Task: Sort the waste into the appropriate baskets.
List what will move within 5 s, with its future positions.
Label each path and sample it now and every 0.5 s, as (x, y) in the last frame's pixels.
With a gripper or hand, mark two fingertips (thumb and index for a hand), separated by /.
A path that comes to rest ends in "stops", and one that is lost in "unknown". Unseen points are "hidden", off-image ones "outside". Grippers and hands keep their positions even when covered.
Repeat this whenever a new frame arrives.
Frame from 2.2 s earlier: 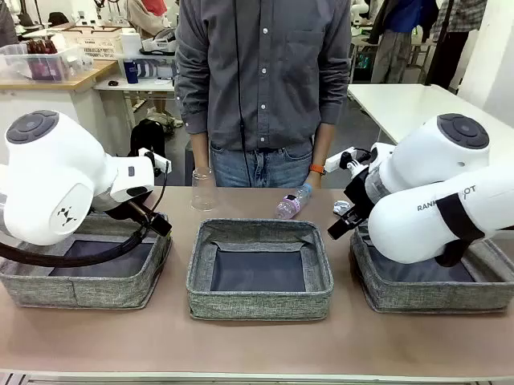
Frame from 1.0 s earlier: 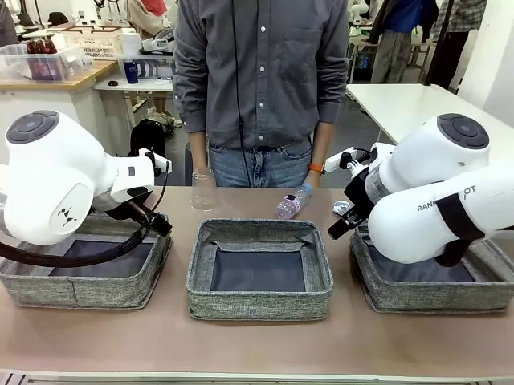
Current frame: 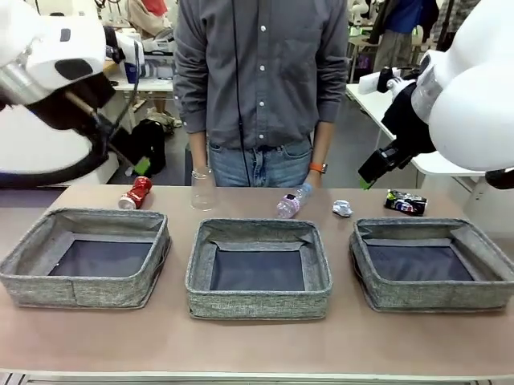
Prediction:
hand on the right: (304, 198)/(308, 211) (303, 199)/(307, 211) (305, 194)/(308, 205) (311, 181)/(312, 190) (317, 169)/(316, 174) (320, 167)/(330, 178) (321, 168)/(342, 186) (321, 168)/(342, 187) stops
robot's left gripper: (140, 162)/(106, 139) (145, 204)/(130, 201) (77, 137)/(97, 172) (3, 163)/(25, 200) (10, 166)/(29, 202) stops
robot's right gripper: (396, 166)/(362, 183) (420, 177)/(391, 169) (435, 186)/(434, 139) outside (512, 196)/outside outside outside outside (439, 195)/(419, 164) (374, 204)/(343, 197) (375, 204)/(344, 198)

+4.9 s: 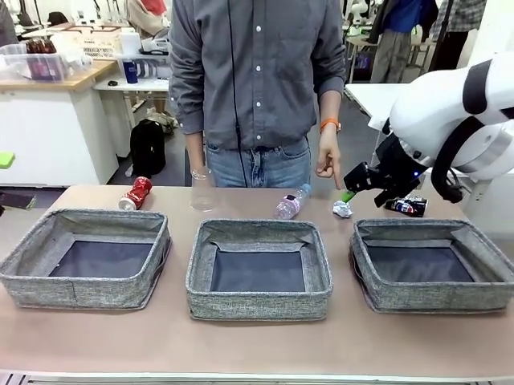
crumpled white paper ball: (343, 209) (343, 209) (343, 209) (343, 209) (343, 209) (344, 209) (343, 209) (345, 204) (353, 185) (365, 155) (368, 140)
hand on the left: (208, 198)/(204, 211) (208, 198)/(204, 211) (208, 198)/(204, 211) (208, 198)/(204, 211) (208, 198)/(204, 211) (208, 198)/(204, 211) (208, 198)/(204, 211) (208, 198)/(204, 211) (205, 198)/(201, 211) (198, 199)/(194, 212) (194, 200)/(190, 213)
hand on the right: (320, 170)/(339, 189) (320, 170)/(339, 189) (320, 170)/(338, 189) (319, 171)/(337, 189) (318, 171)/(336, 189) (317, 172)/(335, 190) (317, 172)/(335, 191) (317, 171)/(336, 190) (313, 174)/(328, 192) (301, 187)/(309, 201) (294, 193)/(298, 206)
robot's right gripper: (375, 204)/(343, 198) (370, 213)/(337, 209) (373, 206)/(344, 207) (366, 203)/(339, 206) (358, 206)/(333, 208) (345, 208)/(342, 208) (348, 209)/(342, 210) (345, 209)/(344, 210) (366, 185)/(364, 185) (391, 161)/(389, 160) (368, 137)/(366, 137)

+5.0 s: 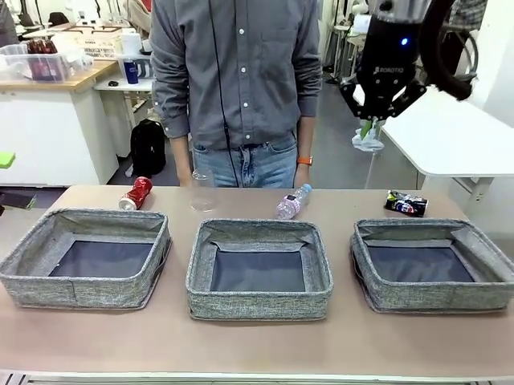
crumpled white paper ball: (368, 140) (340, 135) (286, 112) (295, 56) (273, 42) (273, 42) (272, 42) (273, 42) (273, 42) (272, 42) (235, 73)
hand on the left: (194, 200)/(190, 213) (198, 199)/(194, 212) (202, 199)/(198, 212) (210, 199)/(206, 212) (210, 200)/(206, 213) (209, 200)/(205, 212) (211, 195)/(207, 208) (222, 160)/(219, 170) (183, 153)/(160, 166) (150, 176)/(115, 195) (148, 177)/(113, 198)
hand on the right: (294, 193)/(298, 206) (293, 196)/(297, 209) (294, 197)/(296, 209) (304, 199)/(306, 212) stops
robot's right gripper: (368, 137)/(366, 137) (347, 150)/(345, 150) (287, 110)/(284, 110) (293, 54)/(291, 55) (272, 41)/(269, 41) (273, 40)/(270, 40) (273, 40)/(270, 40) (273, 40)/(270, 40) (273, 40)/(270, 40) (273, 40)/(270, 40) (259, 38)/(256, 38)

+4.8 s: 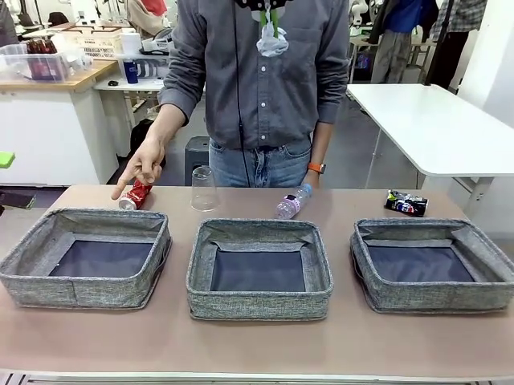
crumpled white paper ball: (272, 42) (179, 119) (131, 192) (124, 212) (105, 222) (105, 229) (120, 243) (133, 252) stops
hand on the left: (148, 177)/(113, 198) (148, 177)/(113, 198) (148, 177)/(113, 198) outside outside outside outside outside outside outside (195, 201)/(191, 213)
hand on the right: (302, 198)/(304, 211) (302, 198)/(305, 211) (303, 198)/(305, 211) (302, 198)/(305, 211) outside outside outside outside (291, 197)/(294, 210) (288, 198)/(292, 211) (286, 198)/(289, 211)
robot's left gripper: (9, 165)/(29, 202) (3, 174)/(12, 207) outside stops
robot's right gripper: (273, 40)/(270, 40) (160, 58)/(157, 57) (127, 194)/(125, 195) (133, 209)/(131, 210) (101, 211)/(99, 211) (107, 216)/(92, 221) (113, 213)/(87, 222) (125, 207)/(82, 222) (152, 200)/(107, 211) (264, 173)/(222, 180) (311, 185)/(270, 193)

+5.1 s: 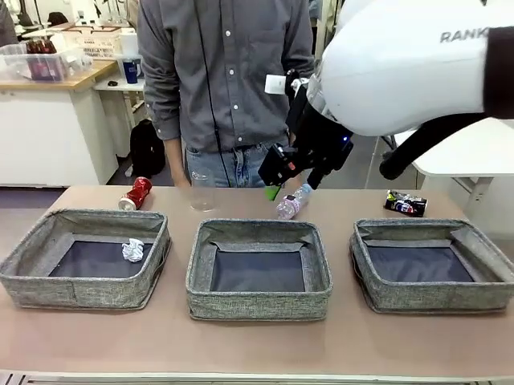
hand on the left: (195, 201)/(191, 213) (203, 201)/(199, 214) (208, 201)/(204, 214) (208, 201)/(204, 213) (209, 200)/(205, 213) (210, 200)/(206, 213) (209, 168)/(206, 179) (213, 141)/(208, 152) (222, 141)/(209, 158) stops
hand on the right: (285, 198)/(288, 211) (293, 199)/(295, 212) (298, 200)/(300, 213) stops
robot's left gripper: outside outside outside outside outside outside outside outside outside outside/(1, 212) (76, 174)/(92, 171)
robot's right gripper: (310, 186)/(269, 193) (354, 174)/(325, 146) (439, 190)/(428, 146) (463, 186)/(462, 139) (451, 192)/(448, 146) stops

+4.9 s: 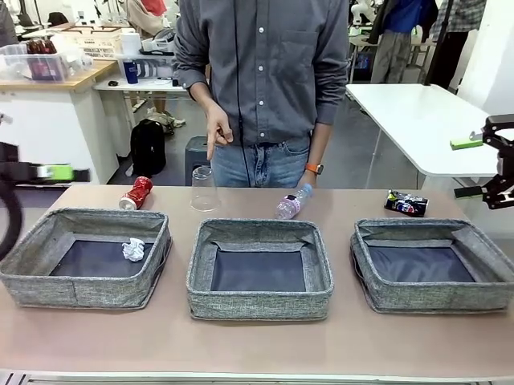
robot's left gripper: (62, 178)/(81, 182) (113, 174)/(114, 157) (110, 173)/(113, 158) (146, 171)/(148, 155) (175, 188)/(174, 170) (190, 202)/(190, 184) (197, 192)/(193, 178) (204, 194)/(200, 180) (205, 194)/(201, 182) (211, 191)/(210, 188) (210, 189)/(210, 188)

